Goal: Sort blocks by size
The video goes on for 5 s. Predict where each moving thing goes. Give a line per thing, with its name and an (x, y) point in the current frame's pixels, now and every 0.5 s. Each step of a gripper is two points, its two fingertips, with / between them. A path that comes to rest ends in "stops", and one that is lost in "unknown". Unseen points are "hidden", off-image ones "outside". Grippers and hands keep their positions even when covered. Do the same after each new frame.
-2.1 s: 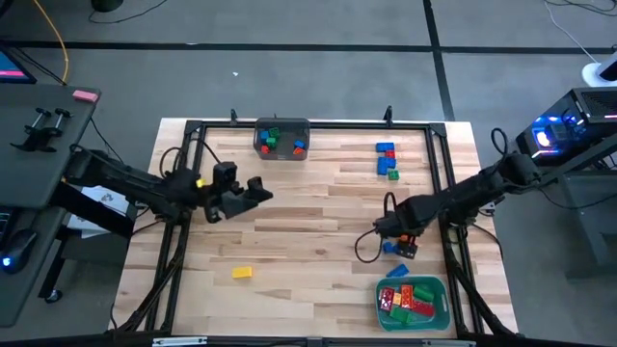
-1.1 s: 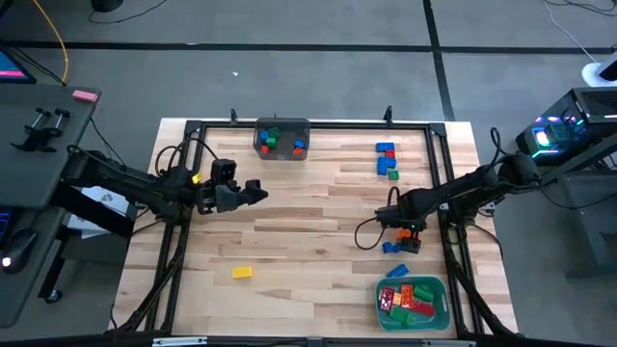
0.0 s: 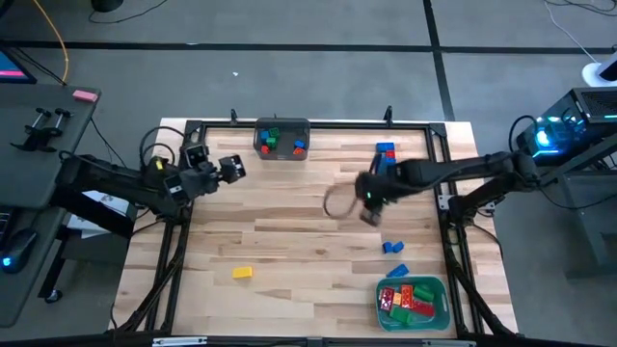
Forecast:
orange block: hidden (316, 147) (292, 124) (282, 137) (274, 147) (274, 147) (274, 147) (274, 147) (274, 147) hidden (274, 147)
yellow block: (242, 272) (242, 272) (242, 272) (242, 272) (242, 272) hidden hidden hidden (318, 212) (313, 137) (303, 118)
robot's left gripper: (235, 169)/(213, 176) (268, 195)/(255, 202) (280, 220)/(284, 228) (284, 209)/(291, 212) (261, 239)/(264, 249) (244, 263)/(240, 279) (250, 269)/(248, 285) (253, 274)/(253, 284) (310, 253)/(310, 259) (316, 143)/(319, 148) (306, 113)/(308, 117)
robot's right gripper: (365, 202)/(369, 194) (313, 155)/(319, 151) (290, 134)/(295, 129) (286, 127)/(291, 121) (305, 164)/(307, 155) (319, 220)/(327, 209) (349, 261)/(356, 248) (355, 276)/(361, 261) (356, 249)/(365, 235) (348, 188)/(359, 179) (378, 134)/(391, 129)

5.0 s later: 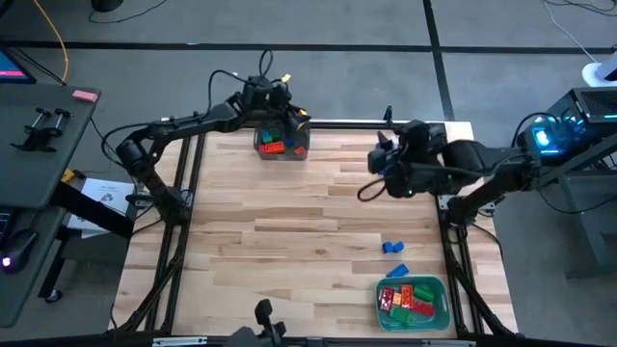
yellow block: (303, 118) (304, 124) (302, 121) (300, 117) hidden hidden (293, 136) (291, 147) stops
robot's left gripper: (306, 113)/(308, 117) (307, 119)/(309, 122) (307, 116)/(309, 118) (303, 111)/(306, 113) (301, 109)/(305, 111) (292, 110)/(297, 112) (290, 112)/(297, 115) (290, 112)/(297, 115) (290, 112)/(297, 115) (290, 112)/(297, 115) (289, 120)/(296, 123)
robot's right gripper: (378, 134)/(391, 129) (380, 139)/(393, 134) (381, 143)/(394, 137) (383, 142)/(395, 135) (383, 142)/(395, 135) (383, 142)/(395, 134) (384, 141)/(396, 134) (390, 138)/(403, 131) (391, 137)/(403, 130) (391, 150)/(402, 144) (407, 240)/(409, 228)

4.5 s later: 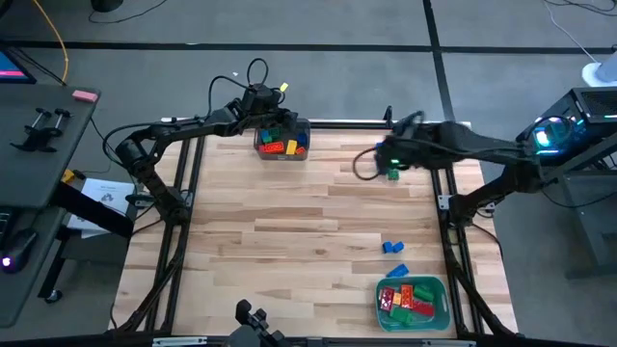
small blue block: (397, 247) hidden hidden hidden hidden hidden (299, 141) (280, 151) stops
robot's left gripper: (290, 112)/(297, 115) (289, 120)/(296, 123) (290, 122)/(297, 124) (290, 122)/(297, 124) (294, 117)/(300, 120) (274, 65)/(279, 70) (282, 81)/(283, 87) stops
robot's right gripper: (391, 150)/(402, 144) (407, 240)/(409, 228) (404, 250)/(400, 239) (401, 253)/(397, 242) (396, 247)/(394, 242) (355, 201)/(355, 195) (297, 143)/(300, 139) (290, 150)/(296, 141) (341, 198)/(346, 188) (361, 234)/(371, 227) (375, 250)/(386, 242)

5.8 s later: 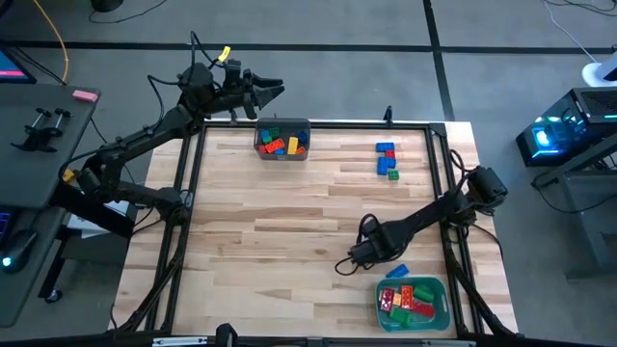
small blue block: hidden hidden (297, 118) (277, 133) (268, 141) stops
long blue block: (397, 272) (397, 272) (397, 272) (397, 272) (397, 272) (397, 272) (397, 272) (397, 272) (386, 254) (372, 233) (371, 231)
robot's right gripper: (379, 251)/(387, 246) (330, 186)/(334, 182) (300, 120)/(304, 118) (277, 130)/(287, 123) (306, 156)/(314, 142) (382, 246)/(399, 242) (399, 270)/(418, 271) (402, 271)/(421, 268) (380, 240)/(398, 238) (370, 218)/(388, 218) (363, 228)/(379, 232)

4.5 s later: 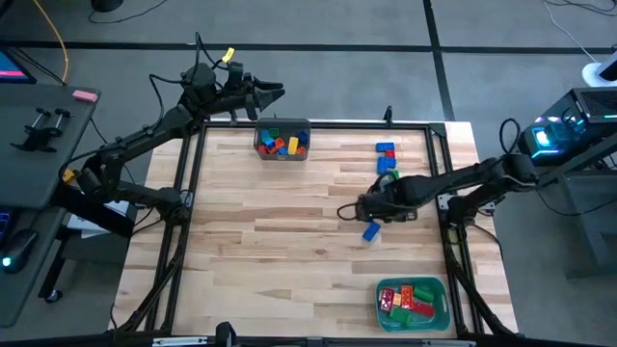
long blue block: (371, 231) (371, 231) hidden hidden hidden hidden (396, 316) stops
robot's left gripper: (282, 86)/(284, 91) (282, 86)/(284, 91) (282, 86)/(283, 90) (278, 78)/(281, 82) (279, 79)/(281, 81) (286, 88)/(288, 90) (285, 86)/(287, 87) (288, 87)/(291, 89) (293, 94)/(295, 95) stops
robot's right gripper: (368, 218)/(387, 218) (362, 229)/(378, 233) (367, 225)/(378, 227) (378, 216)/(385, 214) (393, 276)/(398, 271) (398, 308)/(405, 301) (399, 291)/(410, 278) (394, 186)/(411, 184) (392, 169)/(407, 172) (396, 173)/(408, 173) (392, 175)/(400, 175)

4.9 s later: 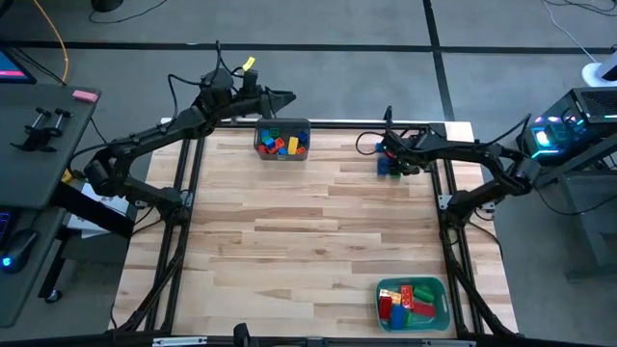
small green block: (394, 173) hidden hidden (375, 203) (375, 202) (374, 200) (374, 200) (375, 200) (374, 202) (365, 195) (327, 151)
robot's left gripper: (293, 94)/(295, 97) (295, 101)/(297, 102) (299, 107)/(301, 109) (299, 108)/(301, 109) (299, 108)/(301, 110) (299, 108)/(301, 111) (299, 108)/(301, 111) (299, 108)/(301, 111) (299, 108)/(301, 111) (298, 103)/(300, 105) (298, 102)/(300, 105)
robot's right gripper: (396, 171)/(404, 171) (383, 190)/(390, 188) (371, 208)/(378, 205) (372, 212)/(378, 198) (375, 208)/(379, 191) (373, 207)/(377, 191) (373, 207)/(377, 191) (373, 207)/(376, 191) (375, 212)/(377, 196) (371, 206)/(373, 197) (322, 159)/(327, 153)

